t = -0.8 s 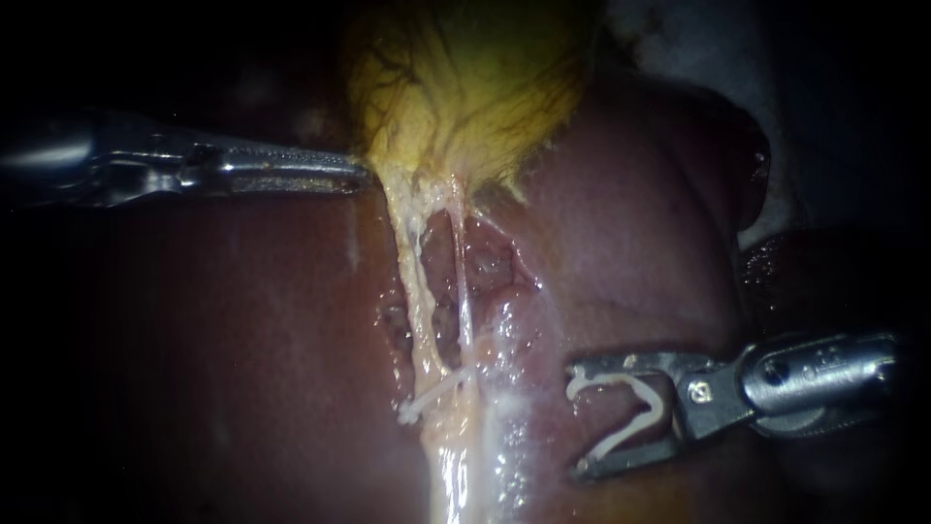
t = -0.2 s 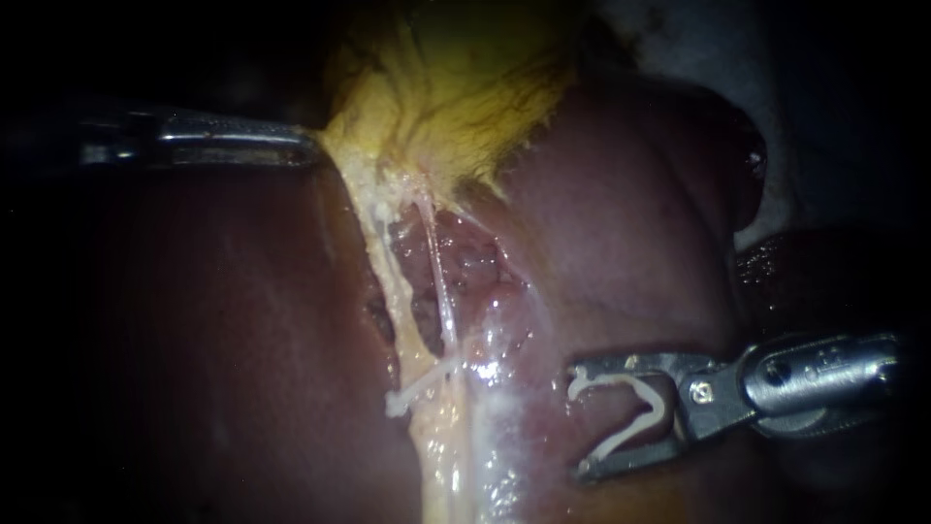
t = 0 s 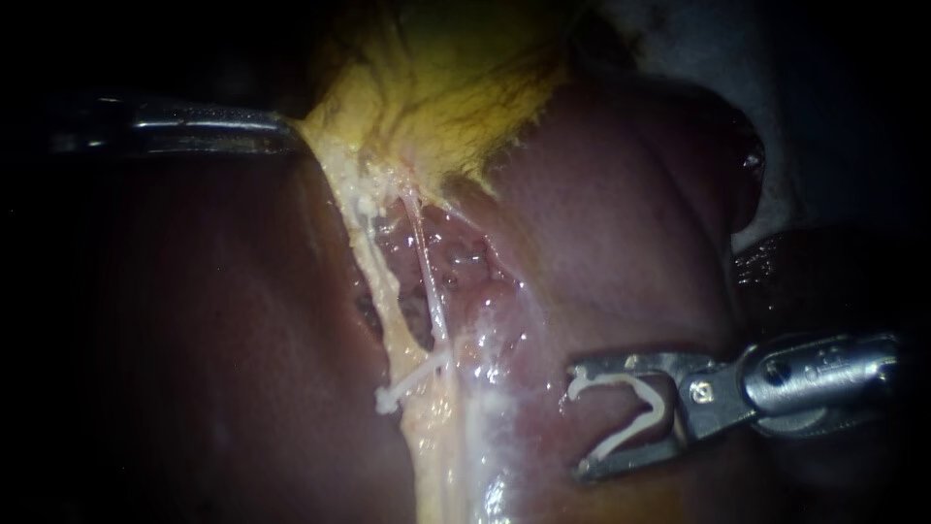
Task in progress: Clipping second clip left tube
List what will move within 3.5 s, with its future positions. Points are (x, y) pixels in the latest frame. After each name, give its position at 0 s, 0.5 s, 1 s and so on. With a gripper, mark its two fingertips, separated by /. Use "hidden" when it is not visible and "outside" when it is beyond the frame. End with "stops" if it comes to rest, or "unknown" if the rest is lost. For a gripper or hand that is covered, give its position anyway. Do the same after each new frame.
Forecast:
white surgical clip: (621, 416) (586, 380) (506, 371) (464, 341) (439, 349) (414, 358) (403, 378) (383, 377)
white surgical clip: (413, 378) (413, 378) (413, 378) (412, 378) (412, 380) (412, 381) (409, 401) (403, 401)
right gripper: (569, 373)/(575, 476) (529, 341)/(547, 445) (451, 339)/(471, 435) (420, 307)/(428, 394) (396, 321)/(404, 402) (371, 335)/(380, 409) (356, 363)/(373, 429) (337, 378)/(340, 409)

